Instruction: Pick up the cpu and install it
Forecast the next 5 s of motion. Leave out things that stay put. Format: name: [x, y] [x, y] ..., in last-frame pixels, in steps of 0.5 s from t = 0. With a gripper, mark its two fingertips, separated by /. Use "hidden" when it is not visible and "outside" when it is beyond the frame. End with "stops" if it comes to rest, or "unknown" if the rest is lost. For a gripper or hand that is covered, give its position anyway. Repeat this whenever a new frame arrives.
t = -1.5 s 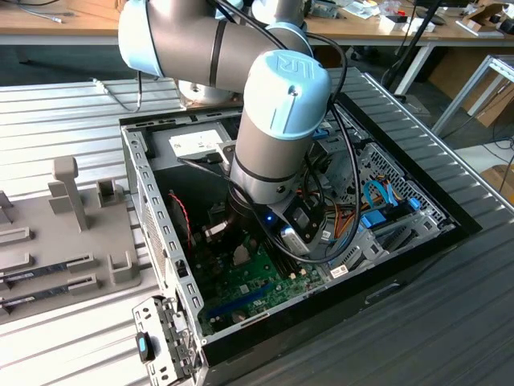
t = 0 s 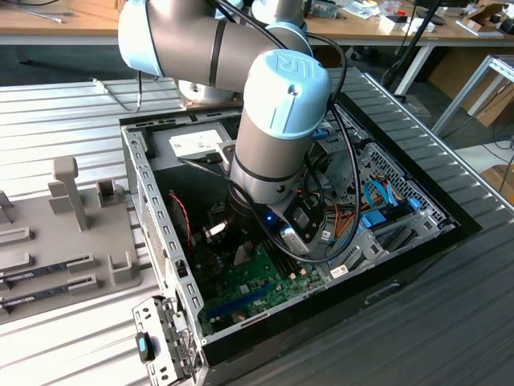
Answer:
gripper: [246, 252]/[230, 258] [247, 251]/[230, 257] [246, 251]/[230, 257] [245, 252]/[228, 258] [245, 252]/[228, 257] [246, 249]/[229, 254] [246, 248]/[229, 253] [246, 248]/[229, 253] [242, 249]/[233, 252] [240, 250]/[240, 251] [249, 248]/[249, 248]

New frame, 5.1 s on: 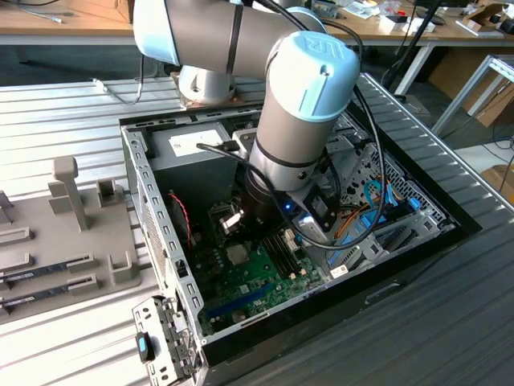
gripper: [251, 247]/[251, 247] [258, 242]/[258, 242] [261, 238]/[260, 238] [261, 237]/[260, 238] [261, 237]/[260, 237] [260, 237]/[260, 237] [256, 225]/[256, 225] [256, 216]/[255, 216] [255, 210]/[255, 210] stops

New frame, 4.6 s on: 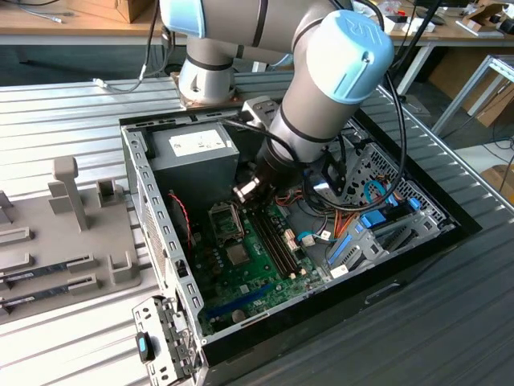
gripper: [256, 208]/[255, 208] [256, 208]/[256, 208] [254, 206]/[253, 206] [249, 196]/[249, 196] [247, 197]/[247, 197] [246, 199]/[245, 200] [246, 201]/[245, 201] [244, 200]/[244, 200] [243, 200]/[243, 201] stops

